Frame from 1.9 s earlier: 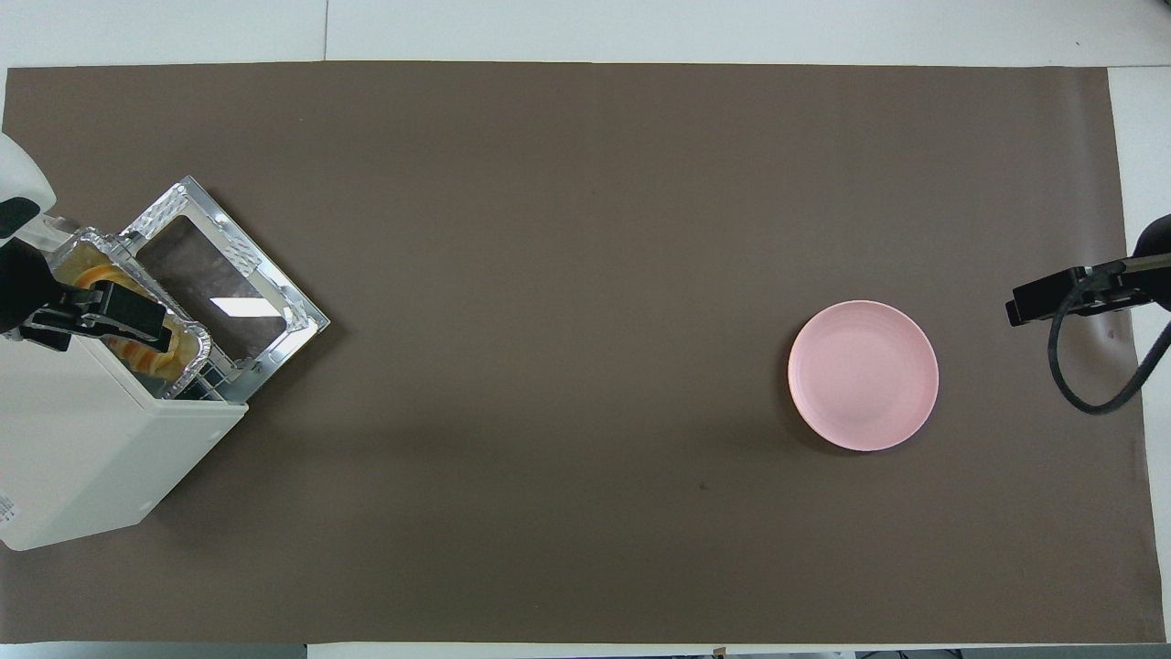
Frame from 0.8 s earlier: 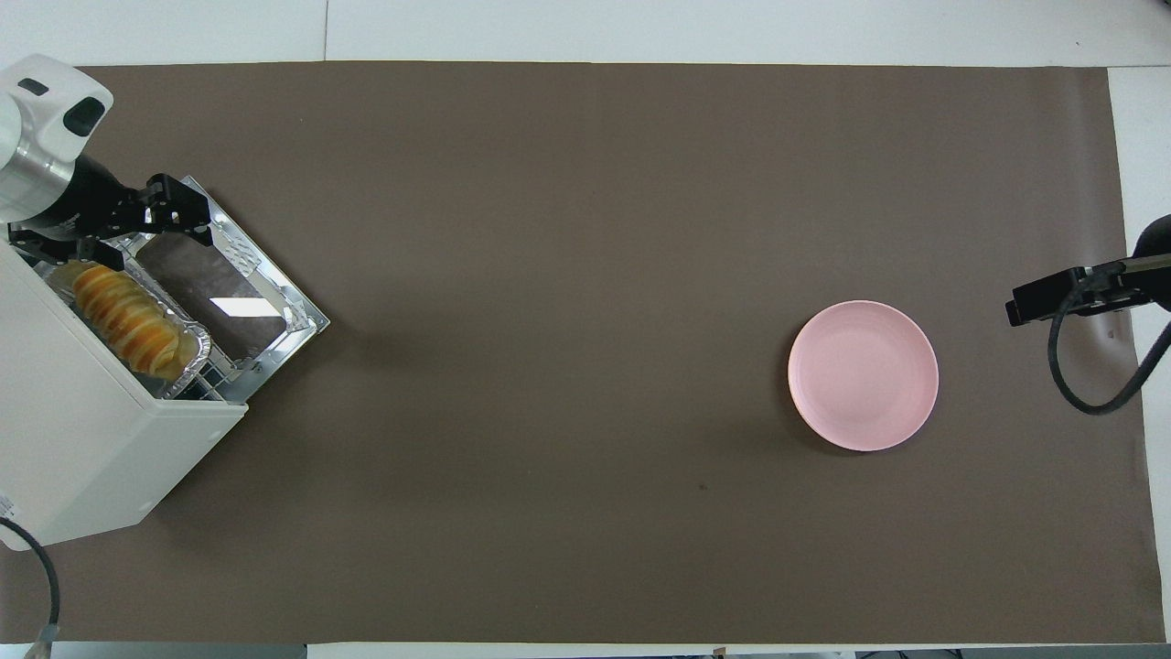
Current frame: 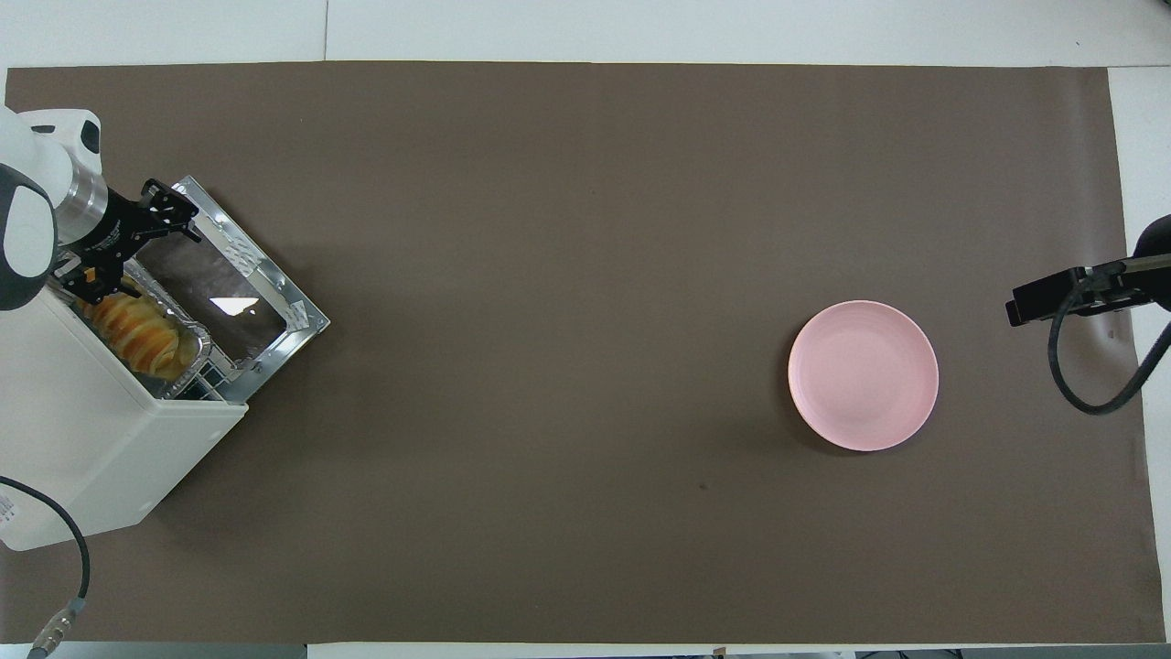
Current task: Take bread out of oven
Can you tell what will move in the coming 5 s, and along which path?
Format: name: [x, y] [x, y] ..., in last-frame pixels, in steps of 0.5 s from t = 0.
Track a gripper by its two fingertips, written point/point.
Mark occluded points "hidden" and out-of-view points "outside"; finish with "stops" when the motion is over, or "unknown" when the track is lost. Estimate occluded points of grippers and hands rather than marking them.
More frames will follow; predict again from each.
aluminium foil tray: [128, 317] [143, 318] [283, 305] [438, 309] [533, 337] [543, 341] [543, 342] [543, 342] [543, 342] [543, 342] [554, 335]
golden bread loaf: [132, 322] [147, 323] [294, 303] [452, 302] [542, 331] [552, 336] [553, 337] [553, 337] [553, 337] [555, 338] [565, 331]
robot's left gripper: [187, 233]/[131, 285] [192, 273]/[169, 295] [227, 236]/[226, 237] [484, 286]/[483, 286] [581, 339]/[580, 339] [600, 334]/[569, 338] [395, 285]/[310, 307] [155, 357]/[59, 378] [170, 371]/[75, 382] [176, 375]/[81, 378] [179, 367]/[85, 364]
robot's right gripper: [1112, 299]/[1016, 313] [1112, 299]/[1016, 313] [1112, 299]/[1016, 313] [1112, 300]/[1016, 313] [1114, 316]/[1016, 332] [1099, 314]/[1001, 333] [962, 272]/[868, 288] [695, 278]/[620, 280] [644, 277]/[578, 277] [633, 295]/[575, 297] [602, 293]/[592, 293]

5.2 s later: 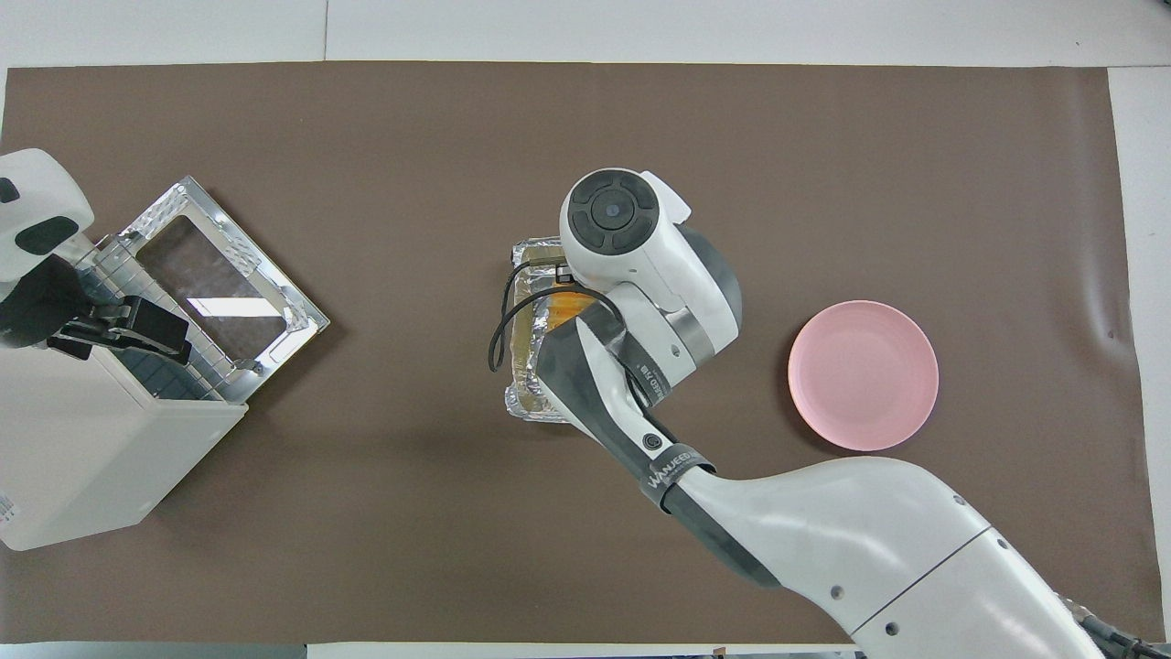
aluminium foil tray: [562, 329] [724, 249] [839, 210] [838, 203] [838, 203] [831, 207] [829, 209] [834, 209] [844, 207] [829, 200] [829, 200]
golden bread loaf: [573, 326] [727, 249] [835, 209] [832, 201] [832, 201] [832, 206] [853, 232] [867, 299] [843, 366] stops
robot's right gripper: [610, 281]/[608, 281] [789, 183]/[787, 183] [867, 164]/[866, 164] [883, 154]/[855, 159] [864, 164]/[800, 177] [840, 192]/[815, 197] [864, 195]/[856, 197] [874, 292]/[866, 293] [847, 354]/[841, 355] [859, 352]/[832, 357] [926, 331]/[850, 343]

